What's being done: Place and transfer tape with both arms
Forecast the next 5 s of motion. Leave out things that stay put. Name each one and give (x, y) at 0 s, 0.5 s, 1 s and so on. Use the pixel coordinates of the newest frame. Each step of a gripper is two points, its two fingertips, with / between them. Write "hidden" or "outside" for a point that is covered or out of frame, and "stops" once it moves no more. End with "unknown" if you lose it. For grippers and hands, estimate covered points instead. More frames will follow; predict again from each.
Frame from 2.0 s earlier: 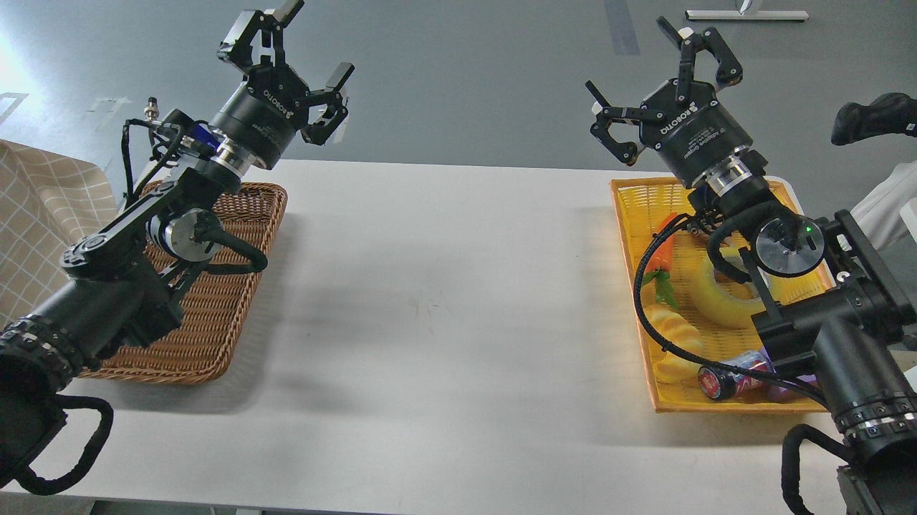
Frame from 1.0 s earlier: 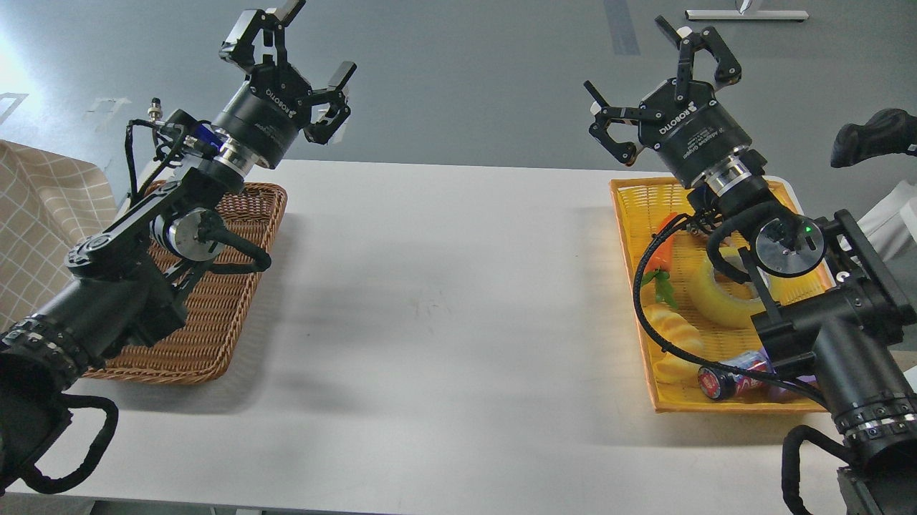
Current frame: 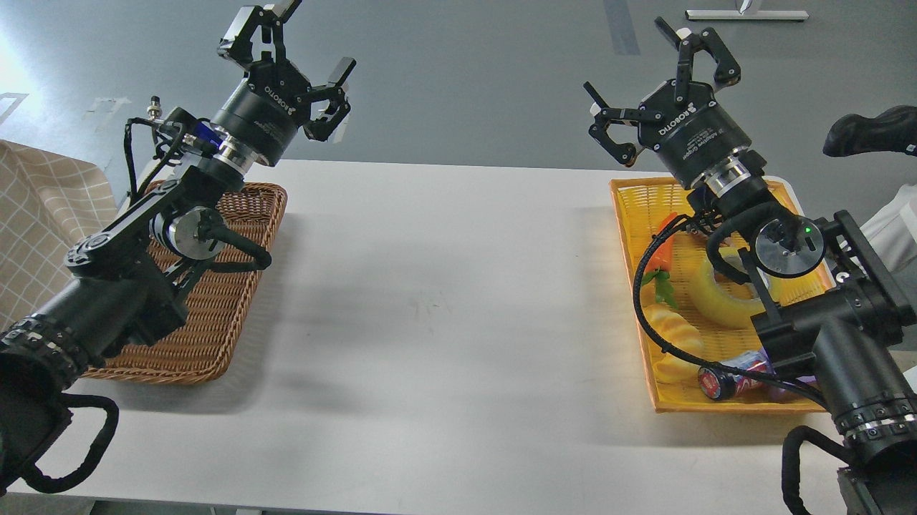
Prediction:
robot's right gripper: (659, 21)/(593, 78) (660, 17)/(593, 75) (635, 28)/(581, 95) (653, 3)/(630, 83) (698, 17)/(718, 76) (743, 108)/(790, 138) (762, 172)/(822, 187) (773, 216)/(837, 222) (779, 238)/(843, 243) (760, 259)/(819, 265) (747, 272)/(791, 278)

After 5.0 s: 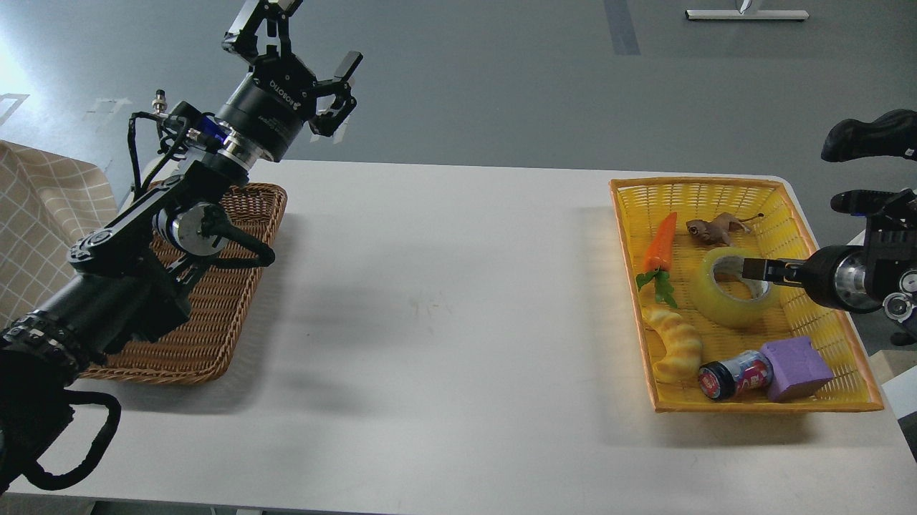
yellow tape roll: (734, 286) (732, 286) (725, 278) (742, 235) (706, 182) (602, 164) (502, 201) (462, 236) (476, 258) (479, 270) (483, 276)
robot's left gripper: outside/(352, 50) outside/(351, 50) outside/(350, 51) outside/(351, 49) outside/(353, 39) outside/(354, 30) outside/(356, 25) stops
robot's right gripper: (747, 270)/(792, 276) (741, 279)/(775, 283) (755, 283)/(755, 283) (766, 234)/(766, 234) (759, 156)/(759, 156) (629, 148)/(629, 148) (529, 188)/(529, 188) (485, 224)/(485, 224) (499, 248)/(499, 248) (502, 261)/(502, 261) (505, 266)/(505, 266)

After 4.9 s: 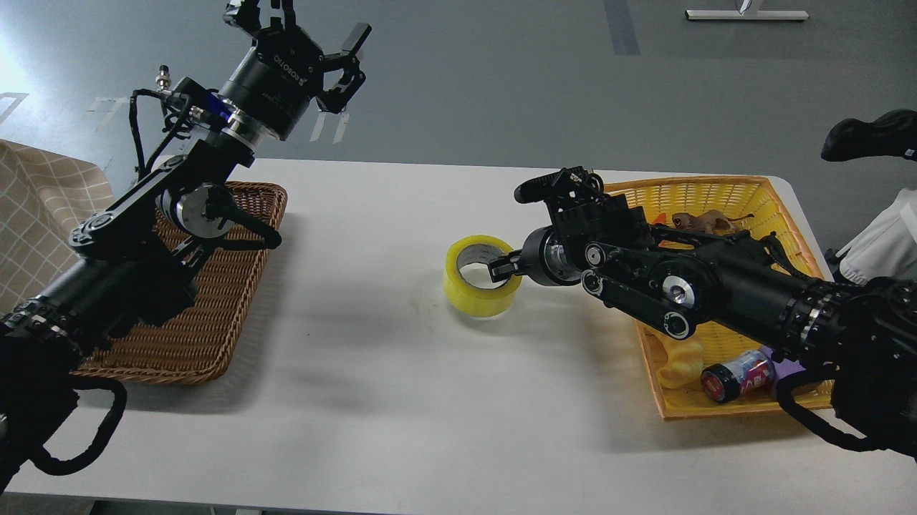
yellow tape roll: (481, 276) (493, 279) (494, 285) stops
robot's left gripper: outside/(360, 22) outside/(360, 22) outside/(362, 23) outside/(362, 24) outside/(364, 27) outside/(363, 27) outside/(360, 27) outside/(359, 20) outside/(359, 13) outside/(368, 8) outside/(409, 20)
robot's right gripper: (504, 266)/(504, 266) (515, 269)/(515, 269) (514, 276)/(518, 275) (493, 285)/(543, 271) (459, 266)/(510, 249) (508, 188)/(562, 177) (605, 95)/(653, 116) outside/(707, 54) outside outside/(689, 11) outside/(669, 30)

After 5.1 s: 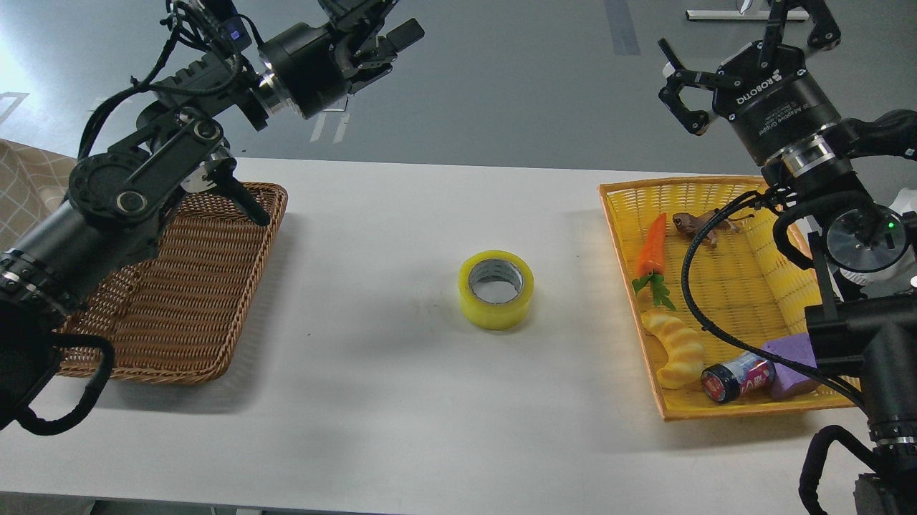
robot's left gripper: outside/(417, 22) (485, 93)/(449, 97) (477, 168)/(434, 150) (488, 206)/(445, 181) (504, 239)/(462, 212) (503, 251)/(461, 223) (502, 259)/(460, 232) (498, 268)/(456, 243) (492, 277)/(450, 252) (480, 273)/(469, 267) (467, 261)/(467, 261)

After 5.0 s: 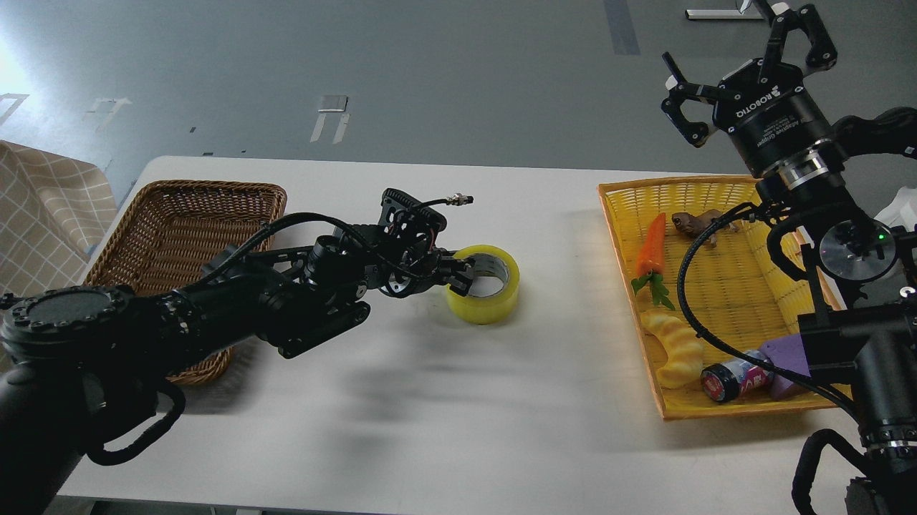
yellow tape roll: (483, 283) (483, 230) (417, 169) (305, 142) (227, 153) (185, 231) (180, 257) (183, 273) (185, 281) stops
robot's left gripper: (468, 259)/(468, 259) (464, 206)/(464, 206) (392, 144)/(392, 144) (281, 118)/(281, 118) (198, 135)/(198, 135) (159, 213)/(159, 213) (150, 250)/(150, 250) (160, 263)/(160, 263) (180, 268)/(140, 256) (198, 231)/(155, 221) (263, 61)/(221, 74)
robot's right gripper: outside/(672, 49) outside/(667, 53) outside/(665, 54) (741, 8)/(662, 63) (728, 18)/(652, 71) (725, 24)/(650, 76) (721, 32)/(647, 84) stops

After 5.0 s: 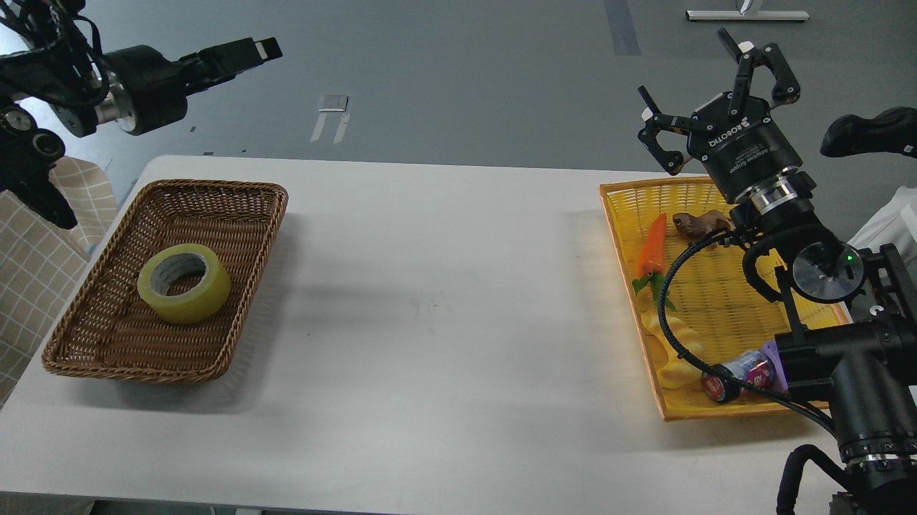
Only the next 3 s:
robot's left gripper: (275, 45)/(237, 64) outside outside outside outside outside/(372, 9) (335, 17)/(383, 76)
robot's right gripper: (722, 31)/(648, 83) outside/(649, 54) outside/(655, 46) outside/(626, 57) (686, 10)/(615, 68) (687, 40)/(619, 95) (694, 48)/(624, 100)

